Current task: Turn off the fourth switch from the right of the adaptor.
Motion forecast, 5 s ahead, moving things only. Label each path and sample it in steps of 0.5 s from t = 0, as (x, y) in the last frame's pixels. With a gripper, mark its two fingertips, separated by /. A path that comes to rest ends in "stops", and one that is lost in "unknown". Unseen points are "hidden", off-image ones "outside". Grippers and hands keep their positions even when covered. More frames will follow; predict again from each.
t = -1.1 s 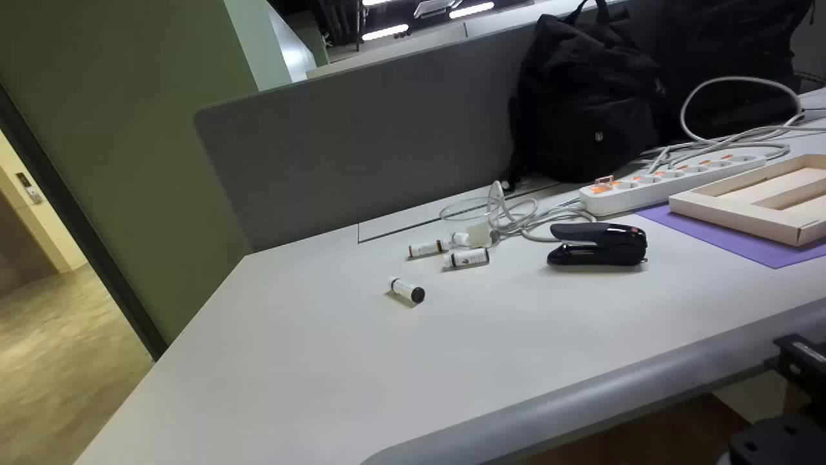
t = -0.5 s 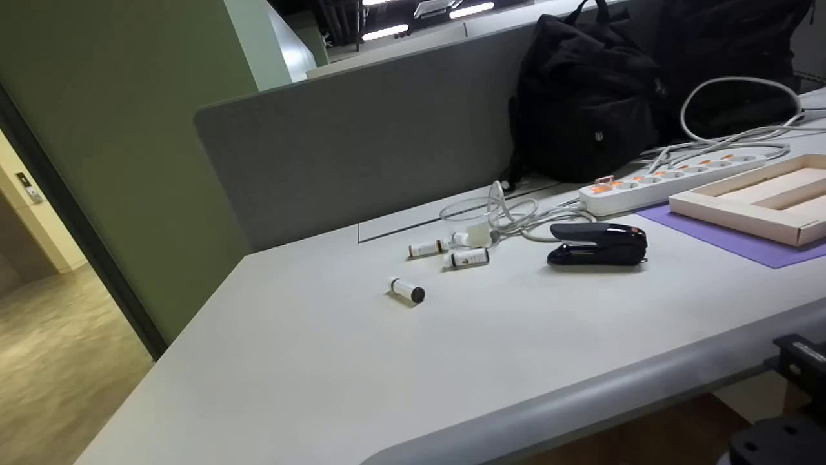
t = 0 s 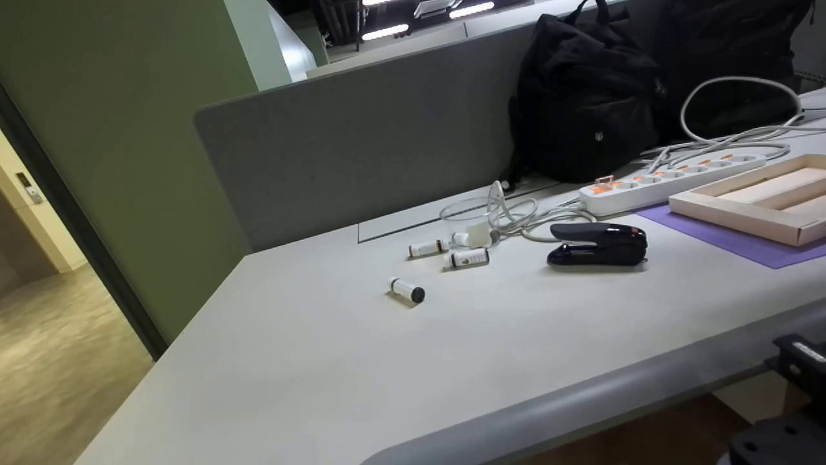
black robot gripper: outside (685, 72)/(709, 67) (688, 102)/(695, 99) (673, 117)/(678, 115) (664, 147)/(669, 144) (663, 163)/(669, 160) (658, 171)/(663, 168) (655, 172)/(660, 169) (629, 177)/(634, 175) (616, 172)/(622, 169) (640, 156)/(645, 154)

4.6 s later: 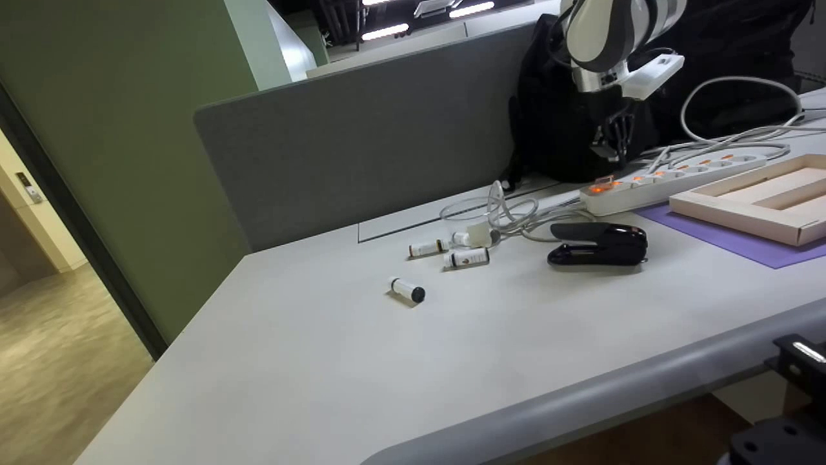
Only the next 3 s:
black robot gripper: (616, 168)/(621, 165) (646, 153)/(651, 151) (655, 159)/(660, 156) (654, 173)/(659, 171) (653, 173)/(658, 171) (652, 171)/(657, 168) (630, 119)/(635, 116)

